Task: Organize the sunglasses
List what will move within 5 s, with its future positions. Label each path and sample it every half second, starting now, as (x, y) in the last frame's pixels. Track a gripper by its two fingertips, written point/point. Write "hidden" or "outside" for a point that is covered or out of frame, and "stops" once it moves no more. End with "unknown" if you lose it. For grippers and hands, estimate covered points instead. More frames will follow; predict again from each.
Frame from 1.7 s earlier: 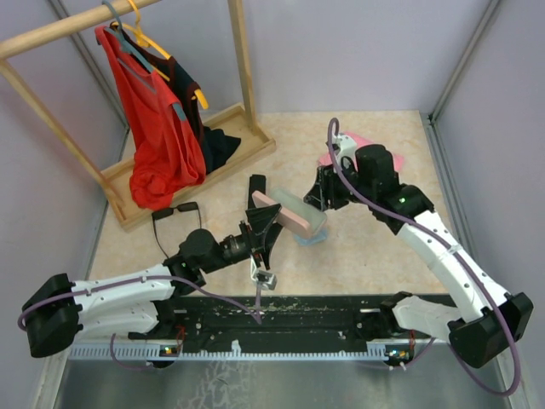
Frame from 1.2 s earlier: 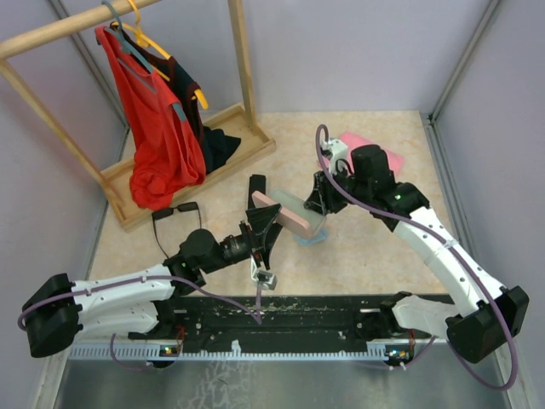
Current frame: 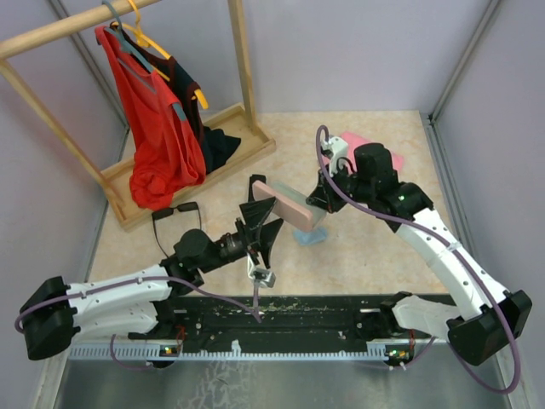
pink glasses case with grey-green lining: (290, 205) (303, 183) (301, 180) (300, 188) (298, 193) (299, 195) (301, 201) (301, 206) (301, 210) stops
robot's left gripper: (278, 201)/(284, 220) (245, 188)/(269, 217) (216, 188)/(246, 200) (208, 199)/(238, 208) (205, 199)/(235, 208) (203, 202)/(233, 210) (205, 204)/(235, 211) (206, 205)/(236, 213) (213, 208)/(242, 216) (223, 213)/(252, 222) (223, 214)/(252, 223)
robot's right gripper: (308, 199)/(308, 199) (325, 176)/(325, 176) (323, 169)/(324, 168) (310, 174)/(311, 174) (306, 177)/(307, 173) (303, 185)/(306, 169) (300, 195)/(309, 177) (301, 204)/(310, 186) (303, 183)/(321, 175) (321, 228)/(332, 232) (315, 228)/(322, 230)

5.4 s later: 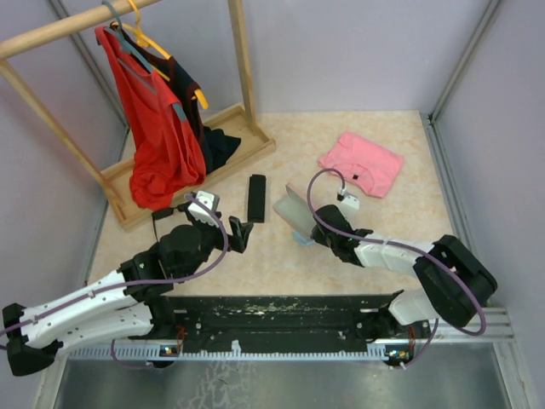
pink glasses case with grey-green lining: (301, 212) (293, 211) (286, 210) (286, 210) (286, 214) (287, 221) (285, 220) (287, 206) stops
robot's left gripper: (223, 214)/(251, 223) (222, 213)/(251, 222) (222, 214)/(250, 223) (221, 214)/(250, 222) (221, 214)/(250, 223) (221, 215)/(250, 224) (221, 215)/(250, 224) (221, 216)/(249, 225) (221, 217)/(250, 225) (228, 224)/(255, 227) (228, 221)/(255, 219)
robot's right gripper: (314, 229)/(319, 231) (317, 227)/(318, 227) (319, 203)/(319, 203) (314, 201)/(321, 202) (309, 216)/(315, 216) (312, 224)/(315, 224) (312, 223)/(312, 223) (313, 205)/(314, 205) (308, 204)/(321, 203) (315, 202)/(336, 203) (321, 222)/(346, 224)

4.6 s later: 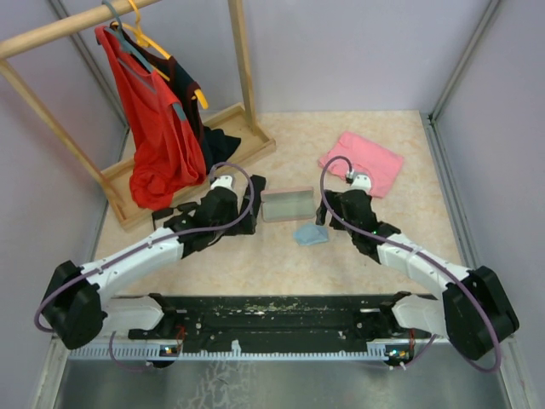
light blue cleaning cloth: (311, 234) (310, 235) (309, 235) (302, 235) (286, 235) (285, 253) (285, 255) (285, 255) (286, 256) (295, 255) (295, 252)
robot's left gripper: (227, 222)/(254, 222) (228, 222)/(255, 221) (228, 222)/(254, 222) (226, 229)/(252, 227) (234, 227)/(254, 227) (232, 229)/(250, 227) (217, 231)/(229, 228) (211, 233)/(223, 229) (211, 235)/(223, 231) (233, 240)/(248, 237) (260, 241)/(272, 241)
robot's right gripper: (319, 211)/(345, 214) (318, 229)/(341, 231) (310, 230)/(324, 230) (307, 232)/(307, 232) (290, 231)/(290, 231) (307, 237)/(321, 234) (273, 252)/(280, 246) (269, 256)/(277, 249) (273, 251)/(274, 251) (284, 246)/(284, 246) (291, 241)/(291, 241)

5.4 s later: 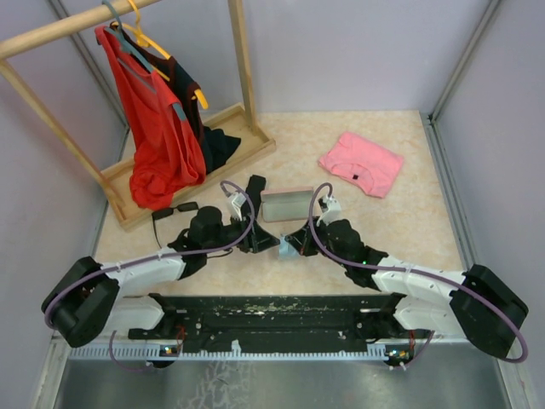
robot's left gripper: (271, 239)/(279, 241) (275, 240)/(281, 242) (279, 242)/(279, 242) (276, 238)/(276, 238) (271, 236)/(271, 236) (267, 234)/(267, 234) (264, 229)/(264, 229) (266, 242)/(266, 242) (270, 241)/(270, 241) (271, 228)/(271, 228) (270, 233)/(270, 233)
robot's right gripper: (287, 236)/(287, 236) (284, 235)/(285, 235) (284, 235)/(284, 235) (285, 237)/(285, 237) (289, 237)/(290, 237) (293, 236)/(293, 236) (299, 233)/(299, 233) (296, 246)/(297, 246) (303, 241)/(303, 241) (305, 229)/(305, 229) (302, 230)/(302, 230)

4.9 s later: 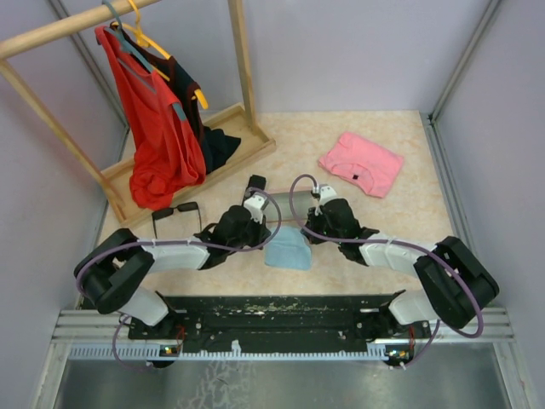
robot's left gripper: (270, 232)/(270, 232) (271, 236)/(271, 236) (271, 242)/(271, 242) (271, 244)/(271, 244) (270, 247)/(270, 247) (266, 254)/(267, 255) (262, 255)/(264, 257) (270, 246)/(270, 246) (276, 254)/(276, 254) stops
robot's right gripper: (303, 230)/(303, 230) (305, 240)/(305, 240) (305, 245)/(305, 245) (306, 251)/(306, 251) (303, 254)/(307, 252) (303, 256)/(307, 254) (308, 255)/(314, 252) (314, 248)/(318, 248) (305, 248)/(306, 249) (298, 252)/(298, 252) (303, 255)/(303, 255)

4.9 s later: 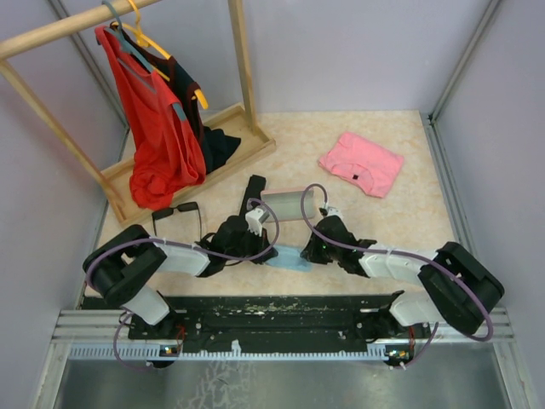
robot's left gripper: (276, 252)/(276, 252) (276, 252)/(276, 252) (276, 251)/(276, 251) (277, 251)/(277, 251) (277, 251)/(277, 251) (276, 254)/(276, 254) (269, 257)/(269, 257) (258, 237)/(261, 237) (254, 233)/(257, 233) stops
robot's right gripper: (302, 254)/(302, 254) (313, 260)/(313, 260) (301, 253)/(302, 253) (302, 260)/(303, 260) (309, 260)/(309, 260) (317, 255)/(317, 255) (316, 248)/(321, 248) (310, 245)/(321, 245) (307, 251)/(317, 250) (302, 251)/(310, 248) (303, 252)/(312, 250)

